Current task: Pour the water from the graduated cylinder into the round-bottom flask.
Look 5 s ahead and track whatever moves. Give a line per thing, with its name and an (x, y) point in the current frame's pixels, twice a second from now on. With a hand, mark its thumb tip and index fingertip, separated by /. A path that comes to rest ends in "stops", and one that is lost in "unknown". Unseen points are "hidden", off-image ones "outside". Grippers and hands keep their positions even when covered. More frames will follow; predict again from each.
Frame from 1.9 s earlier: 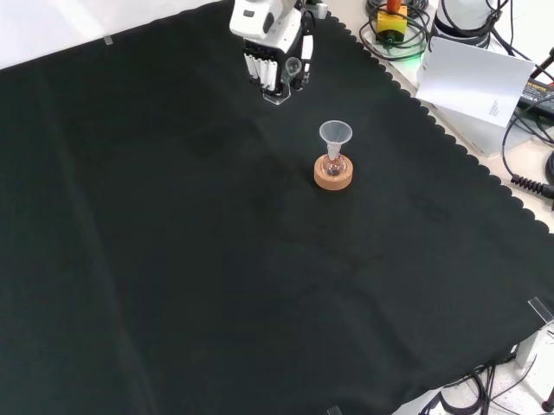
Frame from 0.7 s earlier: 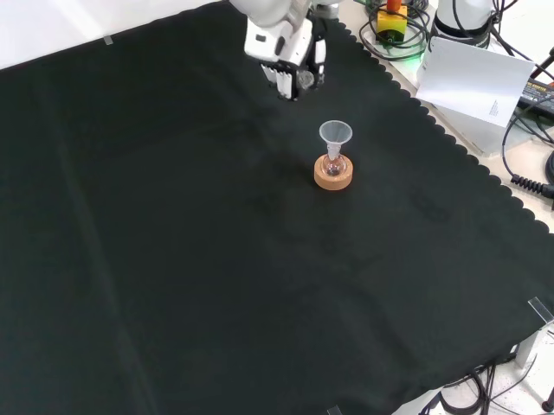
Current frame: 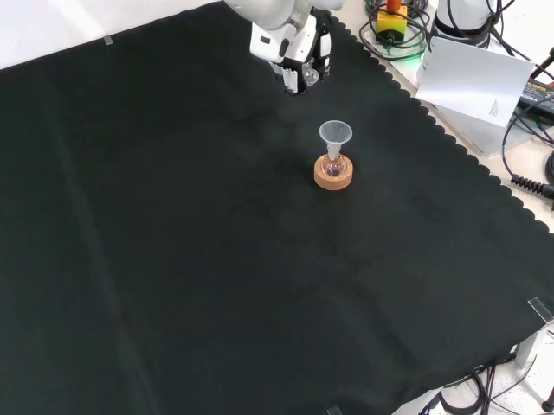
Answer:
clear graduated cylinder: (298, 74) (306, 76) (319, 84) (328, 89) (331, 92) stops
white five-fingered robot hand: (321, 74)/(299, 91) (329, 77)/(306, 95) (339, 84)/(319, 105) (346, 88)/(327, 112) stops

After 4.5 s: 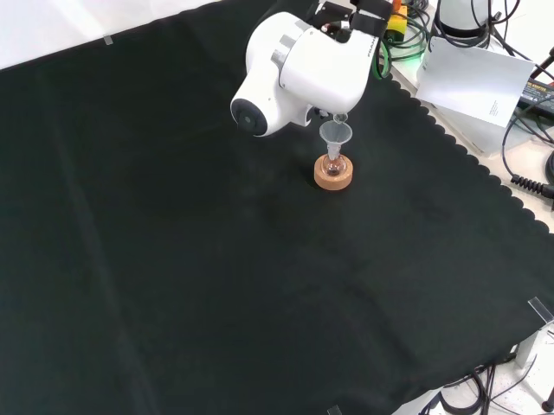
clear graduated cylinder: (332, 91) (332, 92) (332, 94) (332, 95) (332, 96) (332, 95) (333, 93) (333, 90) (331, 88) (327, 86) (316, 80)
white five-fingered robot hand: (345, 89)/(326, 113) (345, 90)/(326, 114) (345, 92)/(326, 115) (345, 93)/(327, 116) (346, 93)/(328, 117) (346, 92)/(328, 116) (347, 90)/(328, 114) (348, 89)/(328, 113) (347, 85)/(326, 110) (345, 82)/(323, 108) (338, 80)/(315, 102)

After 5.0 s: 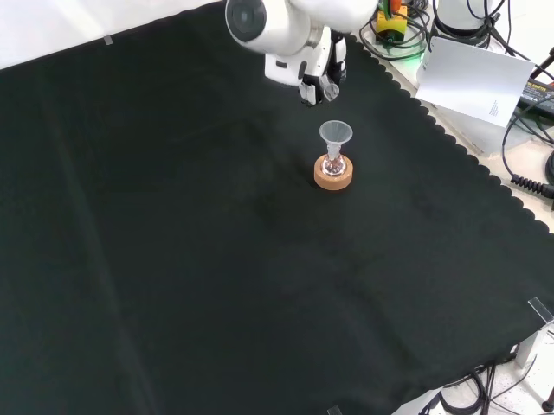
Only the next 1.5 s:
clear graduated cylinder: (316, 80) (310, 77) (304, 73) (298, 69)
white five-fingered robot hand: (338, 80)/(315, 102) (330, 77)/(308, 94) (321, 74)/(300, 86) (313, 72)/(293, 78)

